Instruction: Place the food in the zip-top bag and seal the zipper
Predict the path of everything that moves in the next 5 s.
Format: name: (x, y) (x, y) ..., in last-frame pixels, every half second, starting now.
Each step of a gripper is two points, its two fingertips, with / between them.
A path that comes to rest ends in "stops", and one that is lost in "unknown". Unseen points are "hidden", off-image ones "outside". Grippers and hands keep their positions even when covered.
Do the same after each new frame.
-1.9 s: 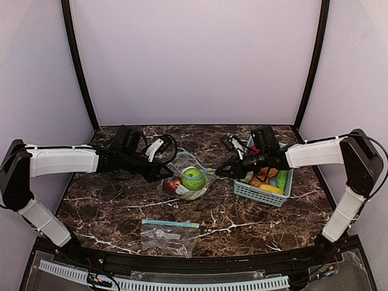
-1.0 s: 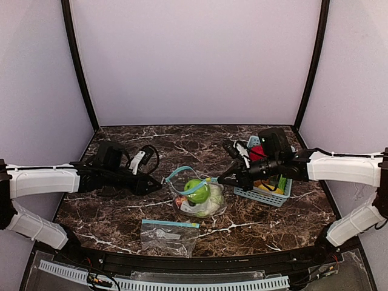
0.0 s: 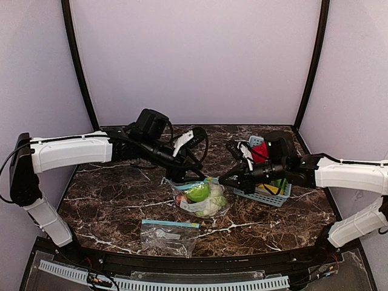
clear zip-top bag with blue zipper: (199, 196) (200, 196) (199, 195) (200, 194) (205, 194) (205, 193) (202, 197) (200, 201) (199, 205) (200, 205) (206, 200)
green apple: (197, 190) (198, 191) (198, 192) (198, 191) (202, 189) (201, 189) (198, 193) (196, 196) (195, 200) (197, 199) (202, 194)
red apple: (184, 200) (185, 200) (185, 202) (188, 205) (192, 205) (191, 204) (187, 207) (185, 210) (183, 214) (184, 213) (190, 209)
pale green and white cabbage: (212, 201) (213, 202) (213, 201) (215, 199) (220, 198) (219, 198) (215, 202) (213, 206) (213, 210) (215, 210) (220, 205)
robot's left gripper: (202, 167)/(204, 178) (209, 177)/(209, 184) (211, 180)/(211, 183) (213, 180)/(213, 181) (211, 178)/(211, 179) (210, 176)/(211, 178) (209, 178)/(210, 180) (207, 187)/(207, 189) (207, 190)/(207, 191) (206, 190)/(206, 191) (211, 180)/(211, 182)
robot's right gripper: (219, 182)/(219, 181) (220, 181)/(220, 181) (220, 181)/(220, 181) (227, 175)/(227, 174) (234, 170)/(234, 170) (237, 168)/(237, 168) (236, 170)/(236, 170) (223, 184)/(229, 171) (215, 191)/(218, 183) (213, 188)/(213, 187) (223, 178)/(223, 177)

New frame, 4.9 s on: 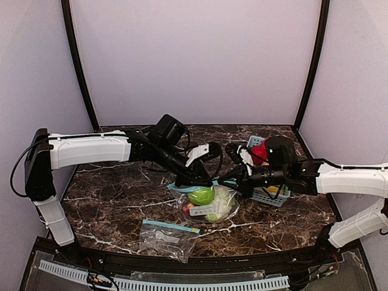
clear zip-top bag with blue zipper: (206, 201) (209, 196) (207, 195) (203, 194) (193, 206) (192, 210) (194, 209) (199, 199) (200, 194) (198, 193) (197, 192)
clear zip-top bag with blue zipper: (168, 240) (168, 240) (168, 240) (168, 240) (160, 243) stops
green apple: (201, 195) (204, 189) (202, 189) (198, 188) (188, 200) (187, 203) (188, 202) (193, 192) (194, 188) (192, 187) (191, 185)
red apple: (190, 210) (193, 204) (191, 202) (187, 202) (176, 215) (175, 218) (177, 217) (183, 207) (185, 202) (182, 201) (181, 200)
pale green and white cabbage: (219, 206) (222, 201) (221, 199) (217, 199) (207, 212) (206, 215) (207, 214) (212, 204) (214, 199) (211, 198) (209, 196)
robot's left gripper: (209, 184)/(209, 185) (211, 178)/(211, 179) (207, 177)/(207, 179) (202, 177)/(202, 178) (195, 189)/(195, 190) (195, 192)/(195, 193) (196, 191)/(196, 192) (195, 181)/(195, 183) (196, 176)/(196, 178) (193, 175)/(194, 177) (191, 174)/(191, 175)
robot's right gripper: (220, 181)/(220, 180) (228, 176)/(228, 175) (229, 175)/(229, 175) (228, 174)/(228, 174) (221, 187)/(226, 174) (207, 194)/(210, 182) (201, 195)/(202, 191) (206, 184)/(206, 183) (211, 179)/(211, 178) (213, 178)/(213, 178) (215, 175)/(215, 175)

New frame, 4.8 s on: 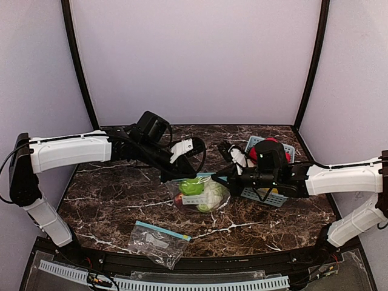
clear zip-top bag with blue zipper: (198, 192) (195, 191) (193, 190) (187, 190) (182, 190) (183, 203) (192, 209) stops
green apple: (192, 186) (189, 185) (186, 184) (181, 185) (175, 187) (176, 196) (186, 202) stops
red apple: (182, 201) (179, 199) (176, 198) (173, 200) (169, 202) (164, 209) (173, 217) stops
pale green and white cabbage: (210, 196) (207, 196) (204, 195) (200, 196) (197, 197) (193, 208) (204, 216) stops
robot's left gripper: (192, 174)/(192, 176) (189, 173)/(189, 175) (185, 172)/(185, 174) (182, 173)/(182, 174) (174, 175)/(174, 177) (184, 190)/(184, 191) (190, 190)/(190, 191) (191, 190)/(190, 192) (191, 190)/(191, 191) stops
robot's right gripper: (214, 176)/(214, 176) (216, 175)/(216, 175) (216, 174)/(216, 174) (217, 174)/(217, 174) (217, 181)/(221, 174) (208, 178)/(212, 163) (199, 191)/(200, 180) (198, 191)/(199, 184) (198, 191)/(198, 186) (199, 197)/(200, 191) (198, 196)/(198, 189)

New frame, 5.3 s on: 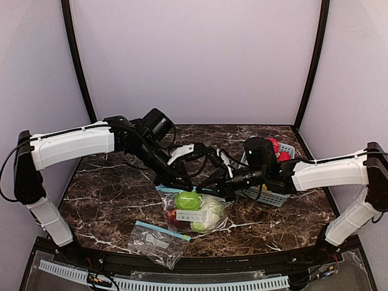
clear zip-top bag with blue zipper: (195, 208) (196, 202) (196, 195) (200, 194) (202, 194) (181, 183) (170, 162) stops
green apple: (188, 201) (190, 194) (192, 187) (195, 184) (198, 186) (178, 174) (166, 154) stops
red apple: (176, 217) (178, 209) (179, 201) (183, 202) (185, 202) (162, 188) (159, 173) stops
pale green and white cabbage: (207, 216) (209, 208) (209, 201) (212, 201) (214, 202) (188, 191) (180, 167) stops
robot's left gripper: (192, 188)/(192, 190) (192, 181)/(192, 182) (190, 174)/(190, 175) (179, 171)/(179, 172) (173, 172)/(173, 173) (163, 159)/(164, 160) (150, 147)/(151, 146) (130, 147)/(143, 145) (127, 203)/(139, 200) (126, 230)/(136, 225) (131, 241)/(140, 236)
robot's right gripper: (197, 191)/(197, 190) (201, 182)/(201, 182) (203, 177)/(203, 176) (208, 174)/(208, 174) (211, 176)/(212, 176) (215, 173)/(225, 158) (222, 177)/(233, 166) (221, 185)/(232, 175) (217, 192)/(228, 182) stops

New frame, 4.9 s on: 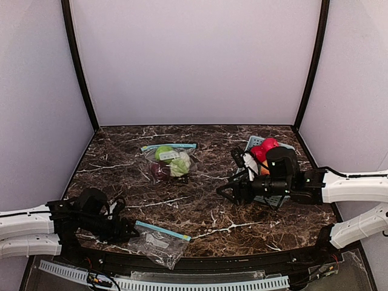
clear zip-top bag with blue zipper: (158, 244) (167, 245) (168, 245) (167, 245) (167, 245) (167, 242) (166, 228) (168, 203) (167, 199) (166, 193) (176, 170)
robot's left gripper: (129, 240)/(139, 235) (139, 238)/(141, 237) (144, 231)/(147, 230) (138, 188)/(147, 184) (135, 172)/(145, 170) (133, 180)/(143, 178) (131, 178)/(140, 175) (147, 185)/(155, 181) (151, 188)/(158, 183) (157, 182)/(157, 181) (160, 157)/(160, 157)
robot's right gripper: (217, 191)/(228, 181) (218, 191)/(230, 181) (205, 215)/(213, 199) (160, 253)/(169, 232) (160, 263)/(168, 243) (159, 254)/(161, 249) (166, 229)/(166, 229) (172, 205)/(172, 205) (172, 209)/(173, 209) (173, 214)/(179, 205) (191, 187)/(209, 173)

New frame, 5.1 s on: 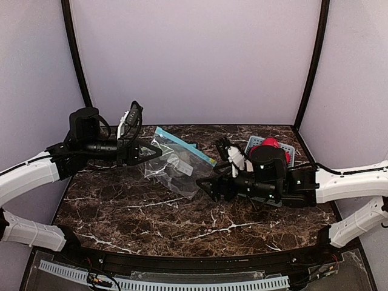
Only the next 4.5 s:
clear zip-top bag with blue zipper: (178, 164) (181, 160) (179, 159) (179, 160) (179, 161) (183, 160) (189, 175) (181, 195) (177, 201) (175, 202)
robot's left gripper: (161, 153)/(161, 153) (159, 147)/(159, 147) (156, 146)/(155, 147) (155, 146)/(155, 146) (155, 147)/(155, 147) (162, 146)/(156, 154) (157, 122)/(162, 139) (201, 178)/(199, 190) (201, 186)/(200, 191) (203, 187)/(201, 193)
robot's right gripper: (197, 181)/(213, 170) (223, 168)/(226, 161) (229, 168)/(229, 164) (225, 167)/(224, 164) (224, 164)/(223, 162) (224, 165)/(224, 164) (228, 172)/(228, 172) (210, 187)/(210, 187) (204, 190)/(204, 190) (204, 190)/(204, 190)

